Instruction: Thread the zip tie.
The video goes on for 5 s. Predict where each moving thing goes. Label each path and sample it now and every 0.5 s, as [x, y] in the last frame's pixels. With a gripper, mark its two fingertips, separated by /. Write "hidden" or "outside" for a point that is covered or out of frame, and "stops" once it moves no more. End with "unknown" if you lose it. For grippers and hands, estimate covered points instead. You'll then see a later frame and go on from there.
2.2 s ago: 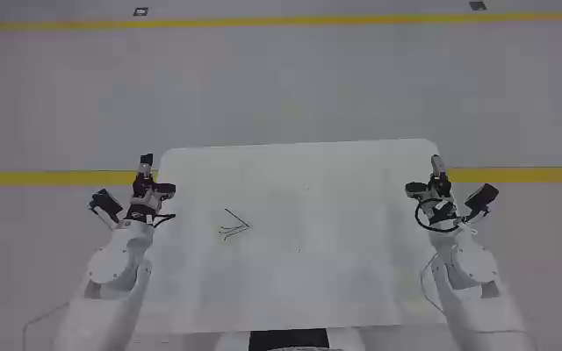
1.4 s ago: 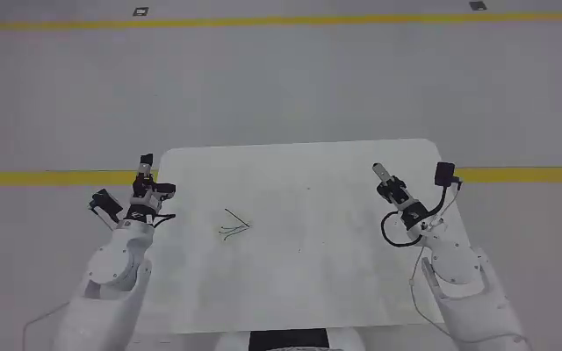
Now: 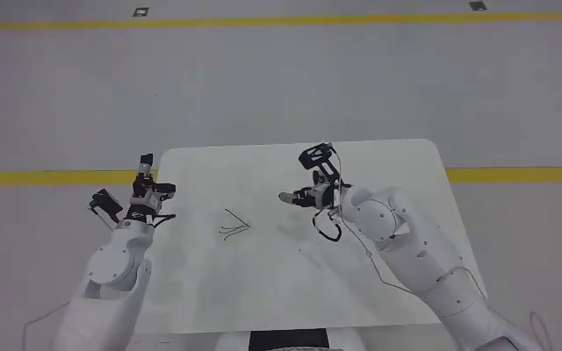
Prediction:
black zip tie: [237, 218] [237, 218] [237, 218] hidden hidden hidden hidden hidden hidden hidden [246, 198]
robot's right gripper: [278, 198]/[316, 178] [239, 213]/[274, 181] [234, 220]/[266, 185] [226, 232]/[252, 192] [220, 235]/[247, 198] [216, 241]/[243, 202] [210, 244]/[240, 207] [211, 249]/[241, 211] [211, 249]/[241, 212] [214, 250]/[243, 212] [220, 243]/[240, 218]

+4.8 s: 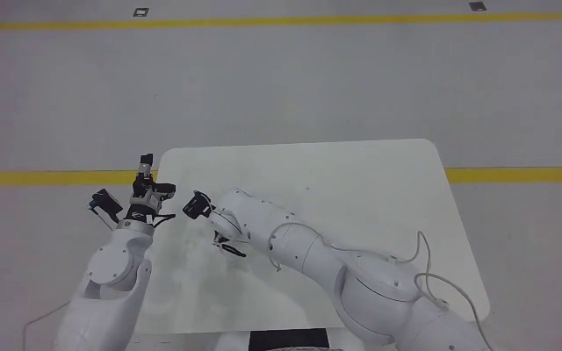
robot's right gripper: [216, 247]/[242, 214] [217, 239]/[235, 215] [217, 235]/[233, 215] [232, 213]/[245, 198] [240, 210]/[250, 198] [244, 204]/[251, 194] [244, 213]/[254, 198] [236, 225]/[247, 207] [227, 238]/[239, 215] [228, 226]/[238, 209] [228, 224]/[235, 212]

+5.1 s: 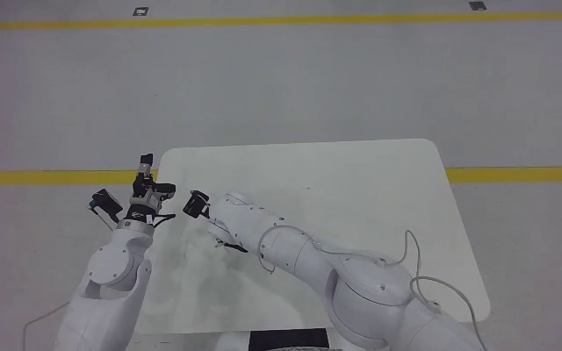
robot's right gripper: [229, 223]/[235, 212] [230, 223]/[234, 217] [230, 225]/[235, 218] [232, 227]/[237, 219] [230, 227]/[238, 215] [231, 229]/[238, 218] [235, 224]/[236, 223] [234, 220]/[234, 220] [225, 218]/[226, 217] [223, 208]/[224, 208] [221, 206]/[222, 206]

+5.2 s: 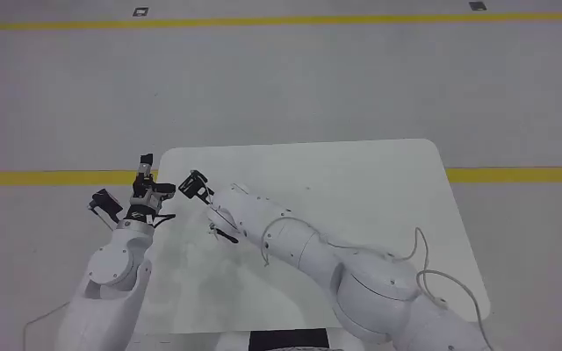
black zip tie: hidden hidden hidden hidden [212, 193] [217, 186] [219, 183] [223, 178] [227, 173] [228, 168] [229, 168]
robot's left gripper: [168, 186]/[147, 155] [168, 186]/[147, 155] [168, 186]/[147, 155] [168, 186]/[147, 155] [168, 186]/[147, 155] [168, 186]/[147, 155] [168, 186]/[147, 155] [165, 181]/[153, 156] [166, 173]/[177, 163] [167, 171]/[207, 181] [175, 173]/[218, 192]
robot's right gripper: [222, 204]/[223, 204] [226, 193]/[227, 193] [231, 194]/[231, 194] [217, 200]/[218, 200] [210, 202]/[210, 201] [217, 194]/[217, 194] [217, 190]/[217, 189] [220, 186]/[221, 186] [223, 180]/[223, 180] [224, 174]/[224, 174] [224, 174]/[225, 174]

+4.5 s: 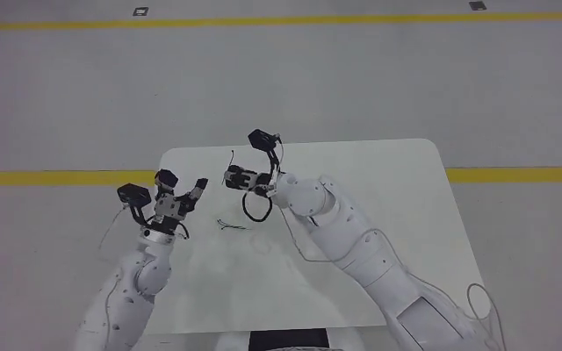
black zip tie: [228, 168] [229, 168] [228, 170] [231, 170] [228, 174] [223, 175] stops
robot's left gripper: [167, 171]/[207, 181] [175, 173]/[218, 192] [185, 178]/[228, 204] [192, 179]/[227, 200] [211, 186]/[222, 193] [218, 190]/[218, 190] stops
robot's right gripper: [224, 174]/[224, 174] [224, 174]/[225, 174] [223, 174]/[223, 175] [227, 175]/[227, 176] [223, 180]/[223, 180] [218, 181]/[218, 181] [217, 180]/[218, 181] [217, 182]/[217, 182] [215, 183]/[215, 183] [212, 180]/[224, 182] [227, 178]/[256, 187]

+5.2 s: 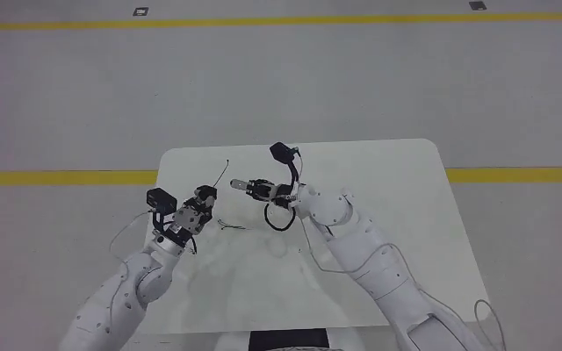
black zip tie: [220, 175] [220, 176] [217, 180] [220, 187] [218, 189] [209, 197] [205, 201] stops
robot's left gripper: [215, 188]/[216, 188] [214, 188]/[214, 189] [213, 190]/[213, 190] [214, 195]/[215, 195] [215, 200]/[215, 200] [195, 208]/[195, 208] stops
robot's right gripper: [230, 182]/[259, 189] [230, 182]/[259, 189] [230, 182]/[259, 189] [230, 182]/[259, 189] [230, 182]/[259, 189] [230, 182]/[259, 189] [227, 184]/[251, 192] [221, 188]/[230, 209] [223, 181]/[227, 207] [220, 181]/[223, 201] [217, 188]/[219, 196]

